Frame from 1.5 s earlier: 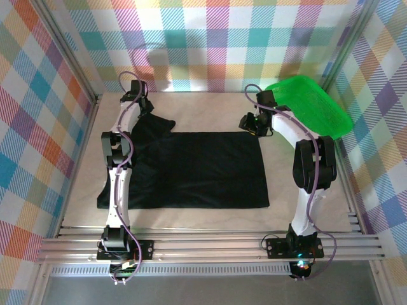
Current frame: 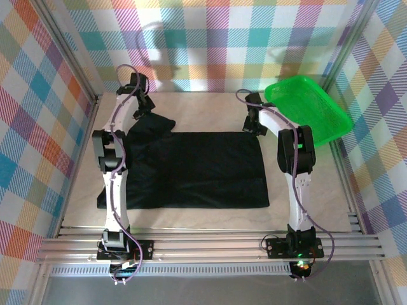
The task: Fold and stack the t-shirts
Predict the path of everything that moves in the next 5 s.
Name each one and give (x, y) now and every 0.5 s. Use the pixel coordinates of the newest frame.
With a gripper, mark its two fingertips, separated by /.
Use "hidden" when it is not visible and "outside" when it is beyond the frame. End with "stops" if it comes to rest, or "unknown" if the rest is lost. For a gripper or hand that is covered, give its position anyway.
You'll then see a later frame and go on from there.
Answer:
black t-shirt: (182, 166) (182, 173) (182, 180) (182, 182) (184, 183) (186, 183) (188, 184) (190, 185) (191, 182) (189, 174) (187, 166)
robot's left gripper: (144, 112)/(145, 112) (134, 118)/(134, 118) (119, 163)/(119, 162) (121, 186)/(121, 186) (115, 190)/(123, 182) (118, 169)/(123, 164) (102, 176)/(105, 171) (136, 162)/(140, 157) (137, 168)/(141, 164) (137, 147)/(145, 140) (146, 152)/(155, 148)
robot's right gripper: (254, 132)/(254, 132) (257, 126)/(257, 126) (262, 159)/(262, 159) (263, 171)/(263, 171) (264, 169)/(270, 172) (251, 171)/(254, 172) (263, 182)/(265, 183) (259, 167)/(261, 167) (251, 163)/(253, 164) (243, 136)/(249, 138) (219, 137)/(226, 140)

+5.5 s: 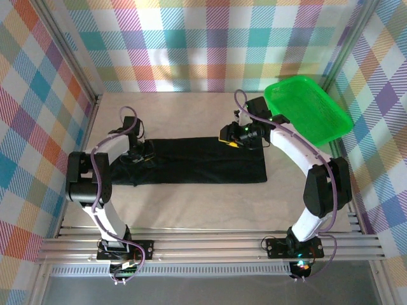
black t-shirt: (186, 161) (186, 161) (186, 161) (186, 161) (186, 161) (186, 161) (186, 161) (185, 161) (185, 161) (184, 160) (195, 163)
robot's left gripper: (152, 157)/(153, 156) (160, 169)/(160, 169) (163, 182)/(169, 177) (124, 169)/(131, 162) (126, 173)/(133, 167) (129, 173)/(132, 171) (126, 164)/(126, 163) (122, 153)/(122, 153) (111, 153)/(119, 148) (139, 163)/(142, 159) (150, 144)/(153, 141)
robot's right gripper: (220, 139)/(226, 142) (221, 142)/(228, 145) (222, 147)/(228, 150) (215, 146)/(221, 149) (211, 147)/(217, 149) (211, 147)/(217, 150) (211, 147)/(217, 150) (211, 148)/(217, 151) (231, 147)/(237, 149) (246, 142)/(249, 143) (246, 170)/(250, 171)

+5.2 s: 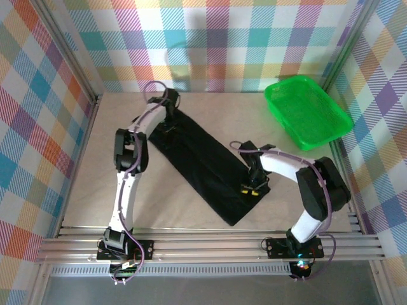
black t-shirt: (202, 165) (218, 156) (213, 154) (213, 154) (213, 154) (213, 154) (213, 154) (214, 152) (214, 137) (214, 132) (214, 132)
robot's left gripper: (169, 131)/(173, 128) (211, 114)/(215, 110) (202, 105)/(209, 98) (174, 186)/(184, 179) (179, 215)/(187, 210) (192, 204)/(197, 201) (188, 209)/(189, 209) (189, 201)/(189, 201) (192, 144)/(193, 144) (185, 139)/(194, 131) (188, 170)/(196, 161)
robot's right gripper: (246, 191)/(252, 192) (224, 202)/(229, 204) (221, 183)/(231, 189) (239, 204)/(249, 209) (238, 207)/(244, 210) (233, 203)/(238, 207) (240, 208)/(240, 208) (240, 202)/(240, 202) (237, 147)/(238, 147) (230, 127)/(238, 134) (239, 161)/(247, 169)

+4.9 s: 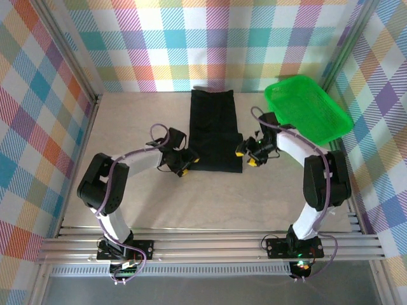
black t-shirt: (214, 132) (214, 132) (211, 133) (207, 165) (207, 159) (206, 153) (205, 149) (203, 147) (176, 133) (138, 118) (129, 115)
robot's left gripper: (187, 169)/(195, 160) (193, 165)/(194, 165) (190, 168)/(190, 167) (183, 198)/(183, 197) (179, 166)/(180, 166) (178, 129)/(186, 118) (208, 177)/(216, 164) (222, 171)/(225, 162) (188, 145)/(188, 144) (143, 127)/(143, 127) (137, 126)/(137, 125)
robot's right gripper: (238, 155)/(247, 161) (233, 164)/(239, 170) (235, 163)/(235, 164) (234, 196)/(234, 196) (232, 163)/(232, 164) (226, 119)/(235, 128) (238, 138)/(245, 145) (243, 150)/(250, 157) (244, 151)/(251, 158) (243, 149)/(250, 157) (241, 145)/(247, 152)

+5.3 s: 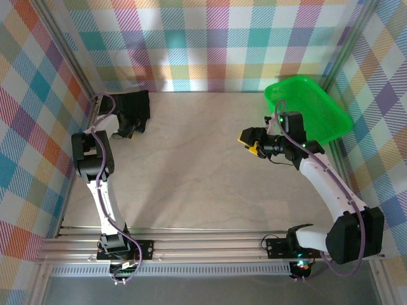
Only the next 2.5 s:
robot's left gripper: (133, 132)/(137, 125) (109, 128)/(121, 107) (103, 180)/(125, 167) (118, 170)/(139, 162) (124, 159)/(144, 154) (126, 152)/(147, 149)
robot's right gripper: (239, 138)/(246, 145) (245, 114)/(257, 125) (270, 152)/(294, 156) (275, 159)/(298, 162) (270, 148)/(291, 149) (269, 147)/(290, 147)

